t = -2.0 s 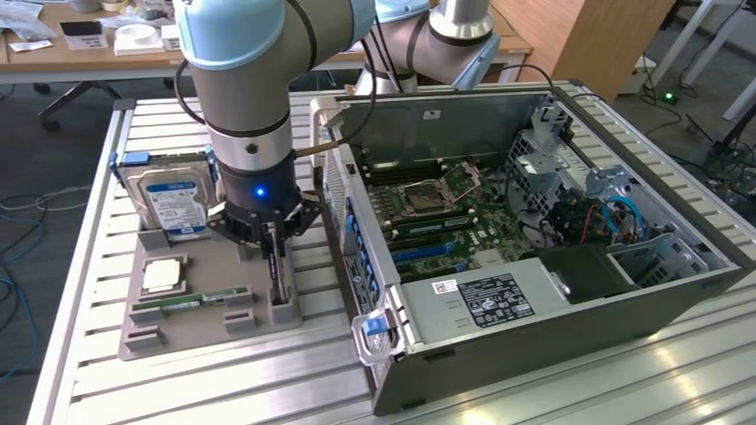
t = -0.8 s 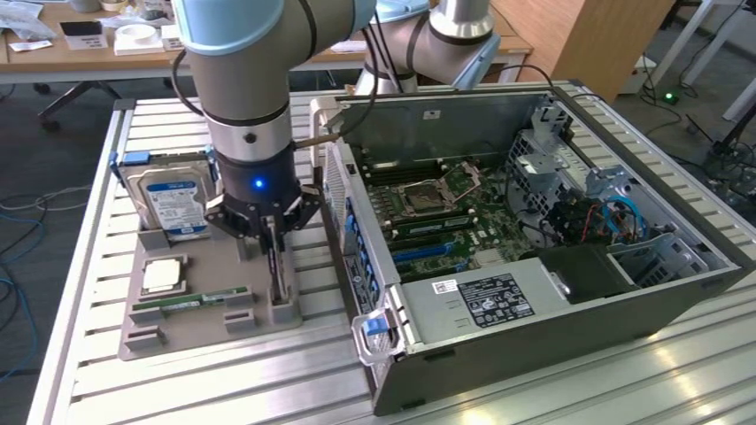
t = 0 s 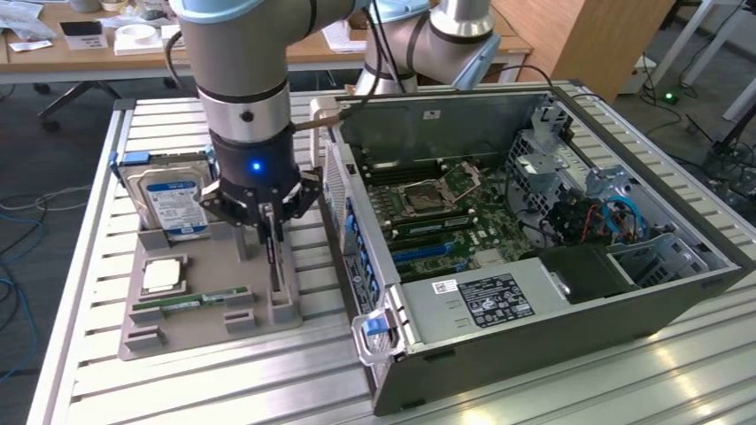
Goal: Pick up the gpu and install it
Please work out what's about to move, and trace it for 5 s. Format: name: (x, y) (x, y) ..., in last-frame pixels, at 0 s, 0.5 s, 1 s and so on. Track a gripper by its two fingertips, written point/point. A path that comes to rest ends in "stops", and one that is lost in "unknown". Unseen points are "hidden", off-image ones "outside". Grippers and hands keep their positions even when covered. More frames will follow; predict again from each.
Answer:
graphics card: (273, 247) (271, 238) (270, 230) (269, 222) (268, 215) (266, 206) (265, 197) (264, 187) (263, 177) (262, 166) (261, 156)
gripper: (278, 237)/(264, 239) (277, 229)/(263, 231) (275, 219)/(261, 221) (275, 213)/(260, 215) (274, 205)/(259, 207) (273, 196)/(258, 197) (272, 188)/(256, 189) (271, 178)/(255, 180) (269, 167)/(253, 169) (268, 156)/(252, 157) (267, 145)/(250, 146)

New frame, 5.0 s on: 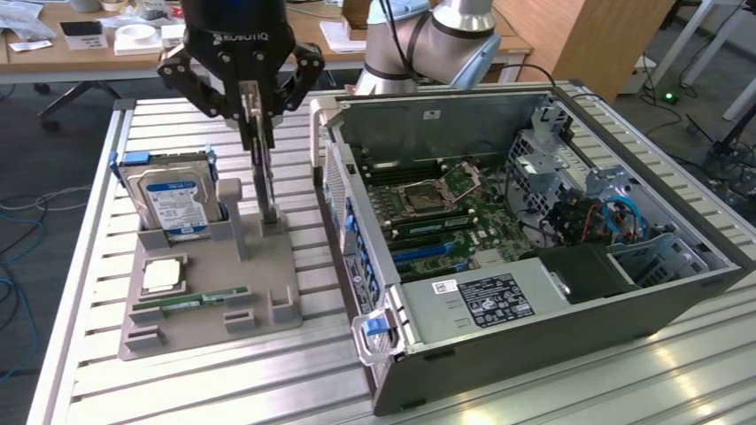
graphics card: (261, 156) (261, 152) (261, 147) (261, 143) (276, 142) (291, 141) (307, 139) (322, 138) (339, 137) (356, 136) (371, 134)
gripper: (267, 145)/(250, 146) (266, 138)/(249, 139) (266, 137)/(249, 139) (268, 137)/(251, 139) (278, 136)/(261, 138) (292, 135)/(275, 136) (307, 134)/(291, 135) (325, 132)/(309, 133) (342, 130)/(326, 131) (358, 128)/(343, 130) (374, 127)/(359, 128)

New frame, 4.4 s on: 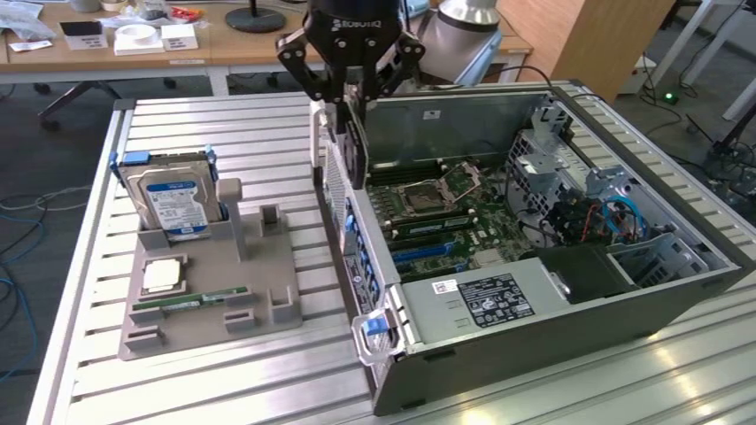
graphics card: (353, 136) (368, 135) (383, 134) (397, 132) (410, 131) (423, 131) (434, 130) (437, 130) (438, 130) (440, 129) (447, 128)
gripper: (355, 129)/(339, 130) (371, 127)/(356, 128) (385, 126)/(370, 127) (398, 125)/(383, 126) (409, 124)/(395, 125) (420, 123)/(406, 124) (431, 122)/(418, 123) (435, 121)/(421, 122) (435, 121)/(421, 122) (436, 121)/(422, 122) (444, 121)/(430, 122)

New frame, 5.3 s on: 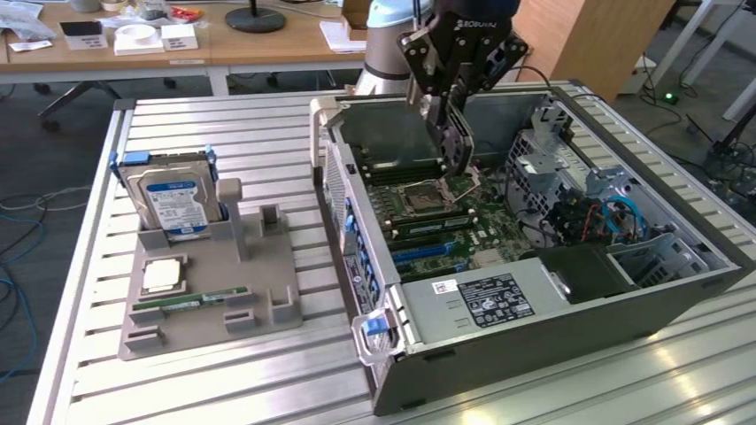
graphics card: (452, 127) (461, 127) (471, 126) (479, 126) (486, 125) (492, 124) (495, 124) (498, 123) stops
gripper: (449, 120)/(436, 121) (459, 119)/(446, 120) (469, 118)/(456, 119) (477, 118)/(464, 118) (487, 116)/(474, 117) (494, 116)/(482, 116) (496, 115)/(484, 116) (496, 115)/(484, 116) (498, 115)/(486, 116) (503, 115)/(491, 115) (505, 114)/(493, 115)

